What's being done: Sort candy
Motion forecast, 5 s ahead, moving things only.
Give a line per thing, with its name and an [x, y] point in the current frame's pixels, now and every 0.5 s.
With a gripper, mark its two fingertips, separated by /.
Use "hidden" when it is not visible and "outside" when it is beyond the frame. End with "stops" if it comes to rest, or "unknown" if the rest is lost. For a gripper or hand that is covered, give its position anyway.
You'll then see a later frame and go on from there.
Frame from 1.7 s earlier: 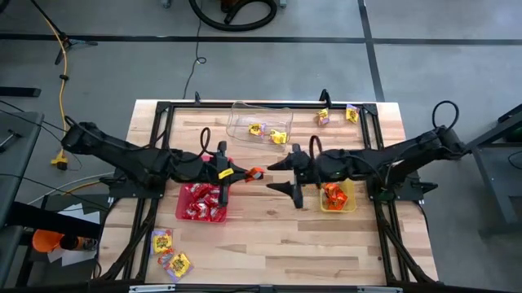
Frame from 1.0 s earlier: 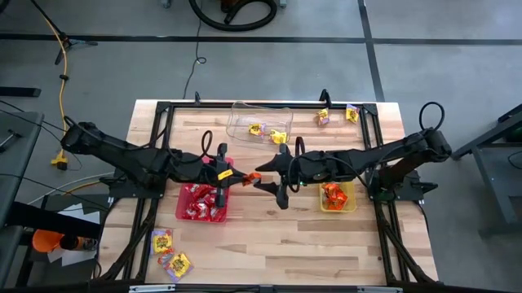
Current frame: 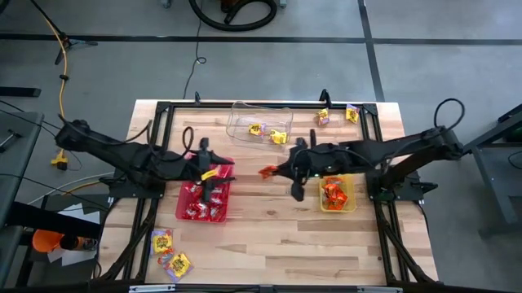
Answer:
orange wrapped candy: [268, 171] [299, 180] [330, 189] stops
orange wrapped candy: [166, 257] [166, 257] [166, 257] [166, 257] hidden hidden hidden hidden hidden [238, 167] [259, 162]
robot's left gripper: [235, 165]/[236, 178] [220, 158]/[225, 169] [223, 157]/[227, 169] [225, 162]/[228, 175] [195, 207]/[198, 219] [164, 252]/[171, 262] [169, 246]/[175, 254] [173, 249]/[173, 249] [199, 208]/[199, 208] [244, 154]/[244, 154] [259, 158]/[259, 158]
robot's right gripper: [270, 172]/[270, 171] [332, 181]/[332, 180] [343, 182]/[345, 181] [331, 179]/[340, 172] [302, 169]/[309, 161] [299, 169]/[307, 162] [299, 169]/[307, 161] [299, 169]/[307, 161] [295, 171]/[301, 163] [281, 171]/[282, 158] [277, 171]/[279, 158]

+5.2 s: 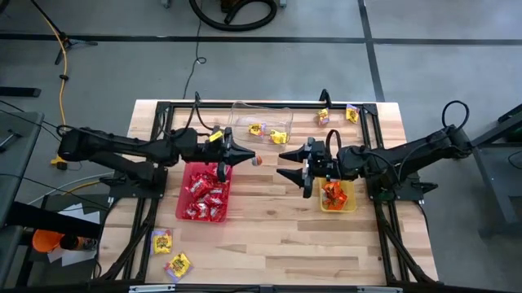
orange wrapped candy: [256, 160] [257, 159] [256, 157] [256, 157] [255, 156] [261, 154] [294, 154] [334, 174] [334, 179] stops
robot's left gripper: [255, 155]/[255, 155] [255, 153]/[255, 153] [255, 153]/[255, 153] [254, 154]/[254, 154] [255, 150]/[255, 150] [254, 148]/[254, 152] [233, 144]/[233, 152] [234, 149]/[235, 156] [234, 149]/[235, 156] [234, 149]/[235, 156] [235, 156]/[235, 163]
robot's right gripper: [277, 170]/[279, 156] [267, 167]/[271, 154] [253, 167]/[257, 154] [255, 159]/[260, 148] [254, 164]/[257, 154] [256, 158]/[256, 157] [293, 155]/[293, 155] [338, 177]/[338, 177] [342, 178]/[343, 178] [338, 178]/[347, 176] [300, 159]/[302, 148]

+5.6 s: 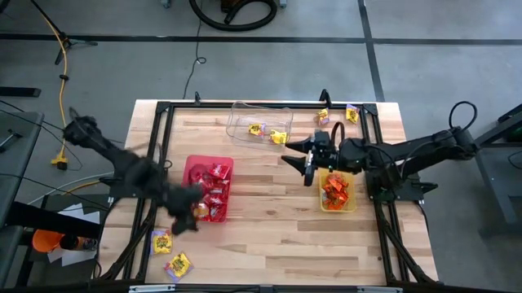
yellow and purple candy packet: [178, 266] [178, 266] hidden hidden hidden [215, 196] [249, 160] [249, 154] [258, 118] stops
robot's left gripper: [198, 220]/[199, 228] [175, 252]/[181, 260] [177, 254]/[184, 261] [178, 256]/[184, 263] [179, 252]/[180, 252] [216, 194]/[216, 194] [249, 151]/[249, 151] [248, 147]/[248, 147] [256, 108]/[256, 108] [248, 113]/[252, 115] [245, 116]/[249, 121]

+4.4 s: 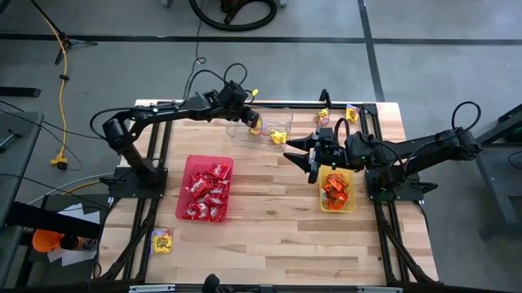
yellow and purple candy packet: [323, 116] [323, 116] [323, 116] hidden hidden [323, 116] [323, 115] hidden [270, 115] [264, 126] [257, 139]
robot's left gripper: [249, 114]/[252, 115] [247, 111]/[251, 115] [236, 161]/[235, 168] [230, 168]/[229, 175] [226, 155]/[227, 161] [224, 147]/[226, 152] [224, 147]/[226, 153] [205, 133]/[205, 139] [209, 143]/[208, 149] [210, 141]/[210, 147] [217, 143]/[217, 148]
robot's right gripper: [284, 154]/[287, 143] [284, 154]/[287, 143] [284, 154]/[287, 143] [282, 144]/[286, 136] [297, 101]/[308, 98] [317, 115]/[327, 113] [320, 117]/[328, 115] [311, 100]/[311, 99] [272, 119]/[273, 119] [270, 115]/[275, 113] [270, 128]/[276, 119]

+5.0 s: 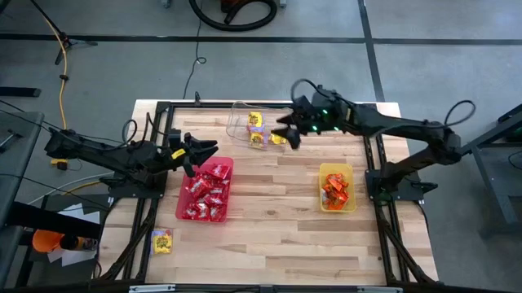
yellow and purple candy packet: [162, 241] [162, 241] [162, 241] hidden hidden hidden hidden [215, 180] [238, 159] [245, 158] [245, 159]
robot's left gripper: [217, 143]/[217, 148] [226, 149]/[227, 155] [227, 161]/[228, 168] [172, 225]/[176, 231] [158, 238]/[162, 245] [157, 238]/[161, 244] [163, 245]/[164, 247] [195, 224]/[195, 224] [234, 156]/[234, 156] [241, 160]/[241, 161] [249, 155]/[254, 163]
robot's right gripper: [270, 128]/[276, 119] [273, 180]/[275, 166] [267, 177]/[271, 163] [269, 172]/[274, 158] [269, 169]/[274, 157] [269, 169]/[274, 157] [269, 170]/[274, 158] [270, 170]/[274, 157] [266, 163]/[269, 150] [268, 163]/[270, 149] [275, 161]/[278, 147]

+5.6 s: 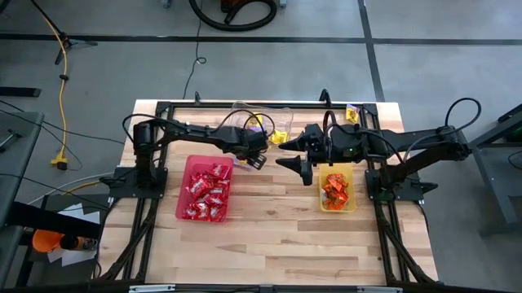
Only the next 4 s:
yellow and purple candy packet: [245, 160] [244, 159] [243, 159] [245, 159] [247, 159] [249, 160] [253, 118] [260, 131] [261, 136]
robot's left gripper: [244, 153]/[252, 158] [245, 155]/[253, 160] [245, 159]/[253, 163] [247, 164]/[249, 166] [253, 160]/[253, 160] [249, 166]/[249, 166] [252, 118]/[252, 119] [254, 116]/[259, 121] [252, 130]/[254, 138]
robot's right gripper: [277, 161]/[280, 147] [277, 161]/[280, 148] [277, 161]/[280, 148] [277, 161]/[280, 148] [277, 161]/[280, 148] [277, 160]/[280, 147] [276, 152]/[280, 138] stops

